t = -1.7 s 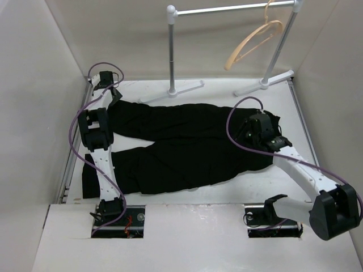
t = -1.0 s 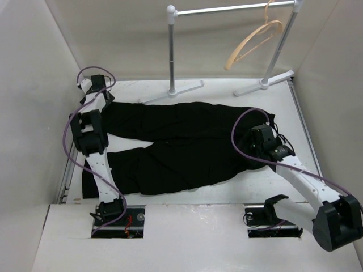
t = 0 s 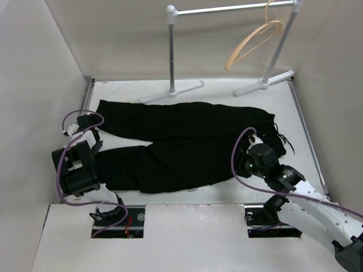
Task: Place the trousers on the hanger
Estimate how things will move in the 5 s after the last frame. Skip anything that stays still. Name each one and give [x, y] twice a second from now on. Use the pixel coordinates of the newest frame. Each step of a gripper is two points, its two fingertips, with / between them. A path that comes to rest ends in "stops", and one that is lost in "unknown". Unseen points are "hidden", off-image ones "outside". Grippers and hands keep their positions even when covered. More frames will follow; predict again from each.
black trousers: [184, 146] [183, 144] [183, 143] [183, 143] [183, 143] [183, 143] [184, 140] [185, 130] [184, 120] stops
robot's left gripper: [93, 154]/[95, 151] [81, 143]/[90, 131] [88, 179]/[92, 166] [95, 189]/[96, 177] [94, 171]/[94, 169] [97, 167]/[98, 165] [93, 163]/[93, 161] [78, 125]/[79, 124] [86, 101]/[87, 100] [87, 110]/[95, 99] [106, 143]/[115, 129]
robot's right gripper: [222, 166]/[229, 168] [224, 159]/[234, 163] [220, 165]/[223, 166] [219, 165]/[227, 167] [249, 152]/[255, 159] [266, 160]/[270, 167] [269, 162]/[269, 162] [276, 132]/[276, 132] [268, 104]/[268, 104] [262, 97]/[268, 107] [264, 121]/[269, 131]

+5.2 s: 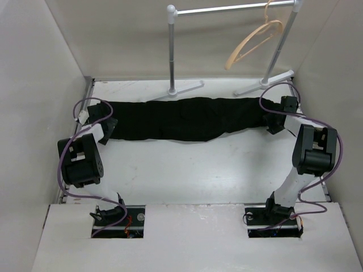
black trousers: [184, 119] [184, 126] [185, 138] [185, 144] [185, 146] [184, 146] [184, 146] [185, 145] [195, 143] [210, 142] [189, 143]
robot's left gripper: [107, 139]/[114, 126] [106, 131]/[107, 129] [94, 145]/[96, 143] [86, 146]/[95, 130] [109, 143]/[115, 133] [105, 143]/[112, 129] [134, 126]/[146, 114] [138, 139]/[151, 127] [158, 128]/[174, 120] [132, 121]/[148, 110] [104, 129]/[117, 114]
robot's right gripper: [264, 122]/[268, 129] [267, 126]/[267, 126] [266, 146]/[266, 146] [272, 137]/[277, 148] [266, 143]/[267, 144] [270, 131]/[276, 144] [277, 149]/[282, 166] [276, 149]/[276, 151] [312, 109]/[313, 111] [261, 94]/[263, 96] [157, 108]/[165, 111]

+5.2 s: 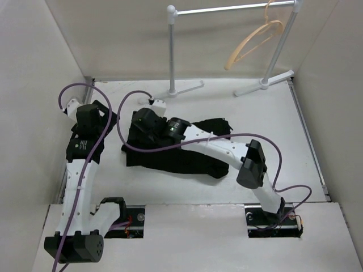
robot's left gripper: [100, 129]/[114, 114] [132, 137]/[148, 131] [143, 143]/[149, 142] [136, 136]/[140, 135] [187, 114]/[198, 113] [208, 135]/[217, 135] [209, 132]/[220, 131] [176, 136]/[188, 132] [146, 151]/[156, 145] [147, 141]/[158, 135] [148, 138]/[159, 133]
robot's right gripper: [132, 131]/[149, 134] [208, 128]/[211, 129] [227, 149]/[234, 152] [224, 164]/[226, 165] [225, 162]/[225, 162] [230, 169]/[230, 169] [235, 164]/[239, 167] [213, 160]/[214, 160] [217, 169]/[220, 172] [219, 159]/[220, 160] [229, 163]/[232, 165]

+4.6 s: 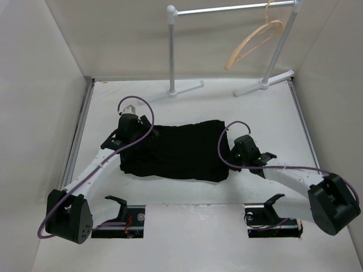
wooden hanger: [256, 40] [256, 40] [256, 40] [256, 40] [255, 39] [254, 38] [252, 34] [249, 59] [237, 100] [232, 123] [235, 133]
robot's left gripper: [147, 138]/[158, 133] [152, 141]/[163, 136] [146, 148]/[156, 143] [150, 126]/[156, 123] [162, 129]/[167, 127] [160, 135]/[166, 134] [160, 134]/[168, 131] [167, 106]/[178, 103] [207, 95]/[221, 94] [224, 111]/[237, 113] [231, 120]/[240, 121]
robot's right gripper: [221, 162]/[223, 164] [227, 157]/[228, 158] [216, 165]/[218, 166] [230, 116]/[231, 116] [241, 45]/[251, 52] [234, 44]/[236, 45] [234, 42]/[236, 43] [231, 70]/[233, 71] [223, 112]/[225, 112] [220, 133]/[222, 133] [225, 140]/[227, 140]

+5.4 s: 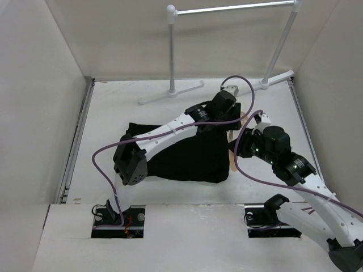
black trousers: [178, 151] [178, 151] [178, 151] [178, 151] [178, 151] [178, 151] [183, 150] [194, 147] [194, 148] [194, 149] [197, 145]
wooden hanger: [236, 139] [236, 140] [233, 148] [230, 153] [228, 150] [228, 149] [220, 149] [190, 146] [189, 148] [191, 143] [197, 130]
robot's left gripper: [231, 125]/[241, 126] [231, 130]/[237, 131] [225, 146]/[228, 146] [227, 155]/[230, 154] [222, 151]/[225, 150] [222, 153]/[225, 152] [217, 152]/[220, 151] [186, 148]/[189, 147] [184, 151]/[187, 150] [192, 134]/[196, 134] [197, 102]/[201, 103]
robot's right gripper: [227, 144]/[229, 144] [228, 145]/[230, 145] [235, 155]/[241, 156] [230, 154]/[235, 156] [225, 148]/[231, 151] [223, 147]/[228, 150] [230, 137]/[230, 137] [243, 134]/[243, 134] [238, 139]/[238, 139] [235, 133]/[244, 141] [224, 123]/[228, 122]

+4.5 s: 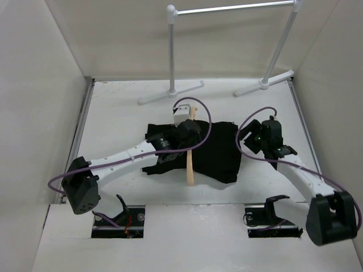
black trousers: [193, 149] [197, 145] [200, 141] [202, 143] [208, 139] [220, 112] [232, 83] [238, 71] [239, 68] stops
wooden hanger: [191, 143] [197, 130] [202, 118] [204, 119] [211, 113] [225, 83] [238, 52] [243, 43] stops
robot's left gripper: [191, 136]/[195, 136] [196, 103]/[200, 104] [205, 105]/[209, 105] [204, 104]/[208, 104] [170, 89]/[195, 86] [141, 111]/[162, 103] [141, 139]/[161, 130] [143, 142]/[162, 133] [140, 146]/[159, 137] [141, 135]/[161, 126] [145, 138]/[166, 131]
robot's right gripper: [235, 134]/[244, 142] [227, 121]/[230, 121] [184, 133]/[192, 130] [186, 129]/[188, 128] [199, 124]/[201, 124] [215, 62]/[217, 62] [226, 38]/[228, 39] [226, 48]/[229, 49] [228, 46]/[239, 52] [245, 64]/[256, 73] [252, 132]/[264, 145]

